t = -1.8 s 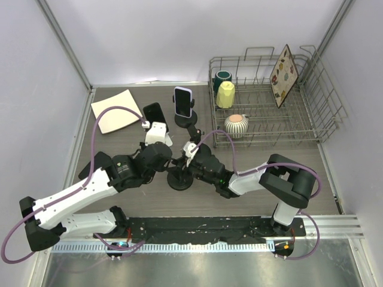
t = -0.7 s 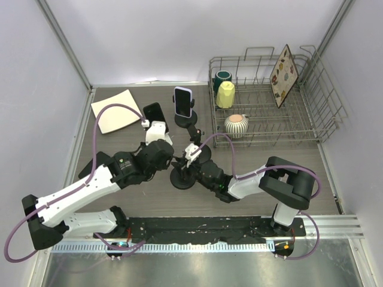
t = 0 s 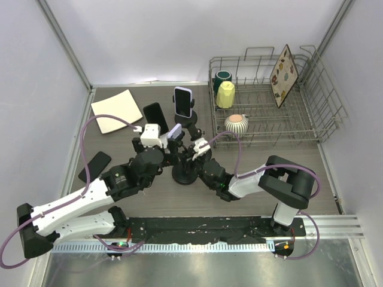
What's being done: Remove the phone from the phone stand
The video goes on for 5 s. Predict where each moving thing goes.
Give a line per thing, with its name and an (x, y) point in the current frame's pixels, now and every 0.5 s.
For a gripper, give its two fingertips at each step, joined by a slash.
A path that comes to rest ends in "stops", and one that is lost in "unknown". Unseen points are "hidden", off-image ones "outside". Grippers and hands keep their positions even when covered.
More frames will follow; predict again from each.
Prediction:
phone in lavender case: (172, 139) (170, 145) (169, 147) (168, 149) (168, 151) hidden hidden (166, 159) (162, 158) (146, 160) (133, 165)
black round-base phone stand: (182, 161) (180, 165) (180, 166) (180, 167) (180, 168) (181, 170) (182, 172) (181, 172) (180, 173) (190, 164) (199, 160)
robot's left gripper: (154, 146)/(177, 147) (155, 134)/(173, 134) (163, 135)/(175, 135) (167, 135)/(169, 135) (166, 139)/(169, 139) (165, 144)/(168, 143) (160, 146)/(163, 145) (156, 145)/(159, 143) (153, 146)/(155, 145) (153, 147)/(156, 146) (130, 149)/(133, 149)
robot's right gripper: (179, 154)/(182, 152) (174, 158)/(178, 155) (173, 159)/(176, 157) (173, 159)/(176, 156) (175, 157)/(178, 155) (178, 157)/(182, 155) (178, 156)/(183, 154) (177, 155)/(182, 154) (173, 158)/(178, 156) (175, 161)/(178, 158) (194, 151)/(197, 149)

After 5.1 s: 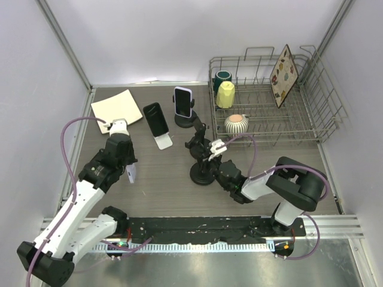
phone in lavender case: (130, 167) (124, 168) (119, 169) stops
black round-base phone stand: (201, 160) (209, 162) (216, 164) (221, 164) (223, 163) (224, 163) (228, 161) (234, 155) (238, 152) (241, 153) (242, 153)
robot's left gripper: (128, 151)/(131, 151) (123, 153)/(126, 153) (121, 156)/(124, 156) (109, 161)/(111, 162) (105, 160)/(113, 163) (104, 155)/(121, 158) (106, 153)/(126, 152) (107, 152)/(129, 147) (104, 147)/(126, 140) stops
robot's right gripper: (196, 152)/(199, 151) (207, 155)/(210, 154) (214, 155)/(218, 154) (218, 155)/(221, 154) (220, 154)/(223, 152) (221, 153)/(224, 152) (225, 152)/(229, 151) (238, 144)/(242, 144) (240, 139)/(244, 139) (242, 139)/(248, 139) (239, 144)/(253, 144)

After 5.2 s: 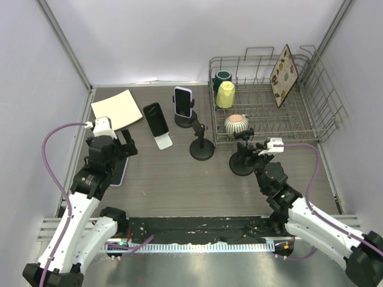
black phone: (156, 119) (156, 119) (156, 119) (156, 119) (156, 119) (156, 119) (142, 128) (122, 140) (115, 148) (114, 146) (114, 141)
robot's left gripper: (110, 146)/(132, 140) (128, 137)/(148, 129) (138, 125)/(158, 118) (147, 121)/(166, 112) (146, 124)/(164, 116) (148, 123)/(163, 116) (141, 115)/(156, 105) (112, 146)/(120, 131) (111, 156)/(115, 141) (112, 154)/(115, 140) (112, 148)/(115, 134)
robot's right gripper: (239, 143)/(257, 143) (247, 144)/(265, 145) (249, 146)/(265, 147) (249, 146)/(265, 148) (249, 146)/(265, 148) (248, 147)/(264, 148) (246, 147)/(263, 148) (245, 148)/(261, 148) stops

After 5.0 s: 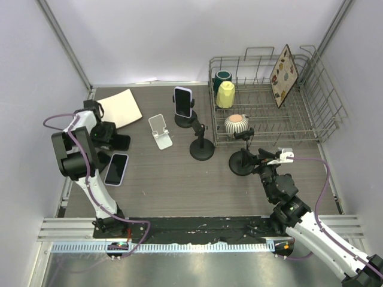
robot's left gripper: (112, 149)/(115, 135) (111, 145)/(115, 131) (111, 150)/(115, 137) (110, 152)/(116, 135) (104, 135)/(113, 117) (137, 98)/(158, 91) (170, 93)/(190, 96) (173, 87)/(194, 90) (175, 87)/(195, 90) stops

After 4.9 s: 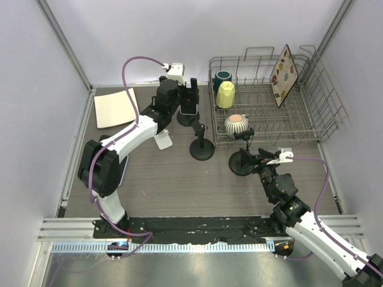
phone in lavender case: (189, 100) (189, 100) (189, 100) (188, 100) (178, 97) (165, 104) (169, 139) (178, 164) (179, 171) (173, 177) (172, 178)
black round-base phone stand: (188, 111) (188, 111) (188, 111) (188, 111) (177, 108) (169, 114) (175, 151) (185, 178) (185, 184) stops
robot's left gripper: (177, 88)/(198, 89) (178, 89)/(199, 91) (178, 91)/(198, 91) (180, 91)/(197, 91) (170, 84)/(187, 86) (151, 76)/(171, 79) (162, 134)/(177, 142) (182, 148)/(190, 160) (182, 158)/(186, 174) (178, 155)/(182, 178) (166, 146)/(177, 167)
robot's right gripper: (241, 149)/(258, 149) (240, 150)/(258, 149) (240, 150)/(257, 149) (240, 149)/(257, 149) (240, 150)/(257, 149) (239, 150)/(256, 147) (233, 147)/(249, 141) (213, 160)/(224, 148) (205, 170)/(213, 156) (194, 178)/(199, 163) (179, 183)/(181, 167)

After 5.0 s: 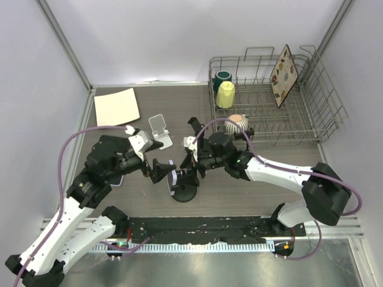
phone in lavender case: (172, 178) (172, 172) (176, 158) (179, 148) (180, 148) (180, 148) (180, 148) (180, 148) hidden hidden hidden
black round-base phone stand: (183, 185) (183, 182) (185, 171) (188, 164) stops
robot's left gripper: (164, 145)/(176, 165) (144, 141)/(162, 154) (147, 141)/(166, 150) (159, 141)/(177, 148) (164, 139)/(184, 148) (170, 135)/(189, 143) (177, 137)/(191, 142) (177, 134)/(189, 138) (179, 135)/(190, 139) (183, 138)/(186, 139) (182, 141)/(185, 142)
robot's right gripper: (179, 183)/(180, 168) (174, 179)/(174, 172) (179, 162)/(182, 156) (182, 155)/(188, 149) (186, 163)/(198, 152) (184, 164)/(197, 152) (183, 161)/(195, 150) (186, 160)/(189, 157) stops

